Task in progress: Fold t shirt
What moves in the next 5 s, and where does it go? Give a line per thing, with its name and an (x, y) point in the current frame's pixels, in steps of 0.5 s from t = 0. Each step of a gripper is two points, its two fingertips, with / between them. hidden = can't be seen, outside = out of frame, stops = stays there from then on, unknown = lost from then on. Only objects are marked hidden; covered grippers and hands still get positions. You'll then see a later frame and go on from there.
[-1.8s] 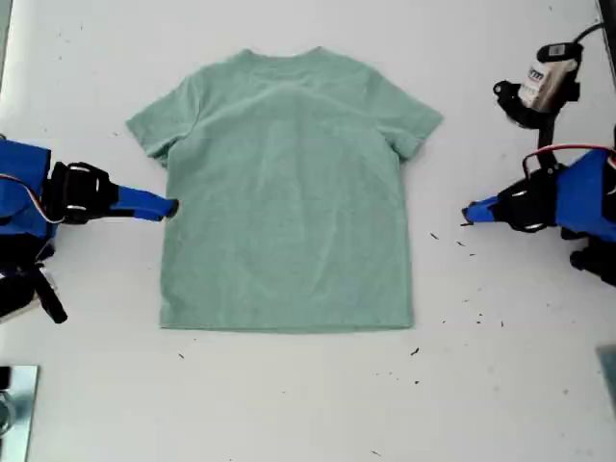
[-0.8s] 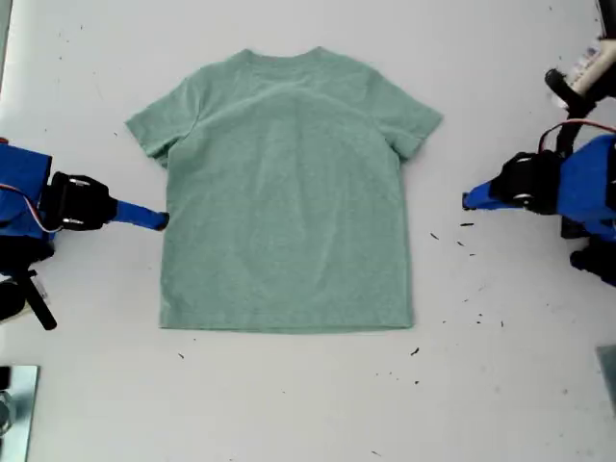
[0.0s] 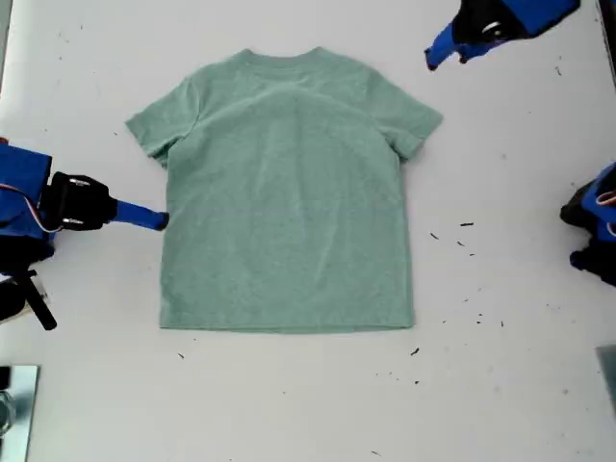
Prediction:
robot's left gripper: (162, 228)/(162, 228) (162, 228)/(162, 228) (162, 228)/(162, 228) (162, 228)/(162, 228) (162, 228)/(162, 228) (162, 228)/(162, 228) (162, 228)/(162, 228) (162, 228)/(162, 228) (162, 225)/(162, 225) (145, 105)/(150, 104) (152, 75)/(187, 70)
robot's right gripper: (462, 53)/(446, 54) (457, 96)/(423, 100) (442, 115)/(424, 118) (449, 90)/(448, 90) (346, 86)/(345, 87) (303, 110)/(283, 112) (323, 100)/(300, 103) (459, 167)/(455, 168) (482, 190)/(480, 190) stops

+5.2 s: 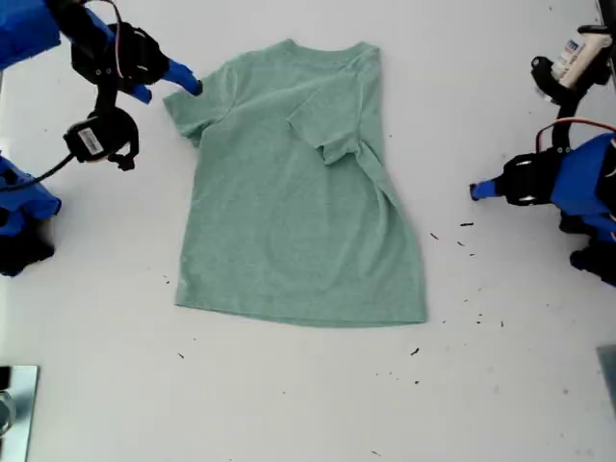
green t-shirt: (294, 191) (286, 187) (294, 190) (298, 191) (298, 191) (298, 191) (301, 192) (304, 192) (308, 192) stops
robot's left gripper: (166, 92)/(199, 88) (182, 116)/(184, 115) (200, 55)/(201, 54) (310, 121)/(312, 121) (266, 75)/(286, 78) (174, 191)/(174, 191) stops
robot's right gripper: (482, 190)/(479, 190) (482, 190)/(479, 190) (482, 190)/(479, 190) (482, 190)/(479, 190) (482, 190)/(479, 190) (482, 190)/(479, 190) (476, 198)/(474, 198) (438, 228)/(398, 242) (430, 256)/(418, 260) (432, 245)/(432, 245) (351, 250)/(350, 250)

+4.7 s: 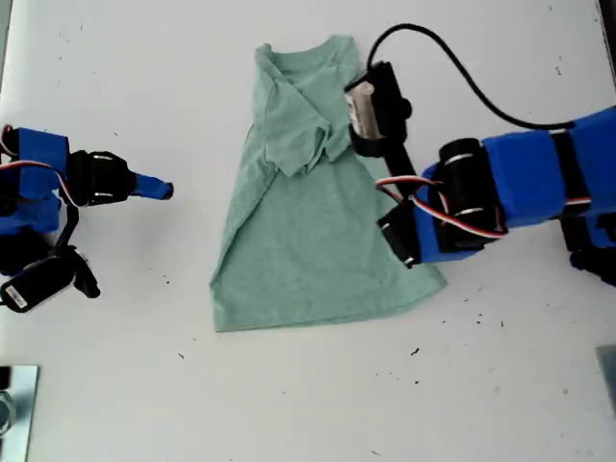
green t-shirt: (319, 193) (306, 191) (305, 191) (305, 191) (305, 191) (305, 191) (303, 191) (292, 192) (288, 196) (299, 192) (299, 192)
robot's left gripper: (170, 194)/(171, 194) (170, 194)/(171, 194) (171, 194)/(171, 194) (171, 193)/(171, 193) (154, 226)/(154, 226) (189, 261)/(227, 271) (203, 270)/(241, 280) (198, 259)/(198, 259) (260, 254)/(260, 254) (315, 283)/(338, 294) (284, 276)/(304, 286)
robot's right gripper: (411, 240)/(410, 241) (339, 253)/(323, 259) (399, 222)/(373, 233) (492, 213)/(488, 214) (484, 211)/(482, 212) stops

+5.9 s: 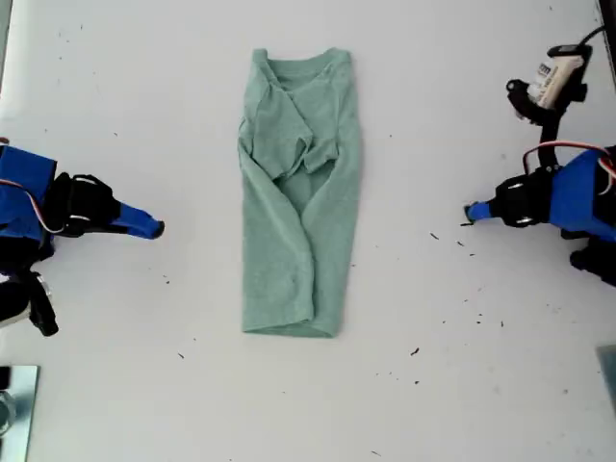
green t-shirt: (298, 192) (298, 192) (298, 192) (297, 193) (296, 205) (291, 232) (281, 220) (270, 180) (258, 171) stops
robot's left gripper: (154, 234)/(154, 234) (200, 260)/(229, 268) (234, 283)/(268, 299) (254, 279)/(281, 290) (272, 295)/(274, 296) (269, 348)/(270, 348) (272, 289)/(272, 289) (234, 178)/(256, 178) (172, 139)/(191, 128) (152, 197)/(154, 194) (162, 236)/(169, 231)
robot's right gripper: (481, 212)/(479, 213) (421, 230)/(392, 242) (364, 272)/(325, 288) (352, 283)/(319, 295) (349, 299)/(347, 300) (361, 320)/(361, 320) (329, 236)/(329, 237) (299, 144)/(271, 144) (394, 102)/(378, 90) (449, 174)/(442, 172) (474, 207)/(471, 207)

